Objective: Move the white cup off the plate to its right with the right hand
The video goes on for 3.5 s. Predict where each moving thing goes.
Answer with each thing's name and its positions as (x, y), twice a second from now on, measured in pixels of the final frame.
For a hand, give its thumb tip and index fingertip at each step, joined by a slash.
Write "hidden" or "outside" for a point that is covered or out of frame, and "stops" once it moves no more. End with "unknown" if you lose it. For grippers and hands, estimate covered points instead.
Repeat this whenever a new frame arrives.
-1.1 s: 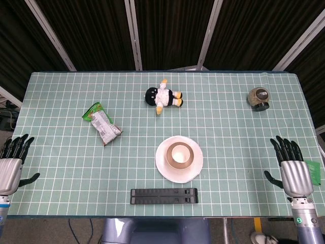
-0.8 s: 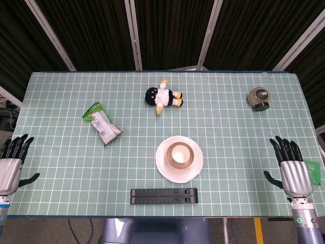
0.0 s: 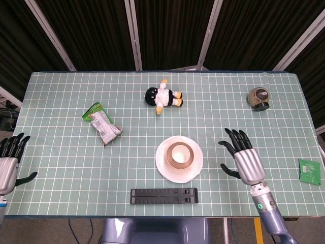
white cup: (180, 154) (180, 154) (180, 154) (181, 154) (185, 152) (199, 143) (230, 137) (234, 144)
right robot hand: (221, 165)/(219, 143) (198, 164)/(197, 154) (192, 166)/(191, 157) (187, 165)/(186, 158) (188, 162)/(188, 159) (202, 154)/(202, 151) (230, 148)/(231, 145) (235, 154)/(236, 150)

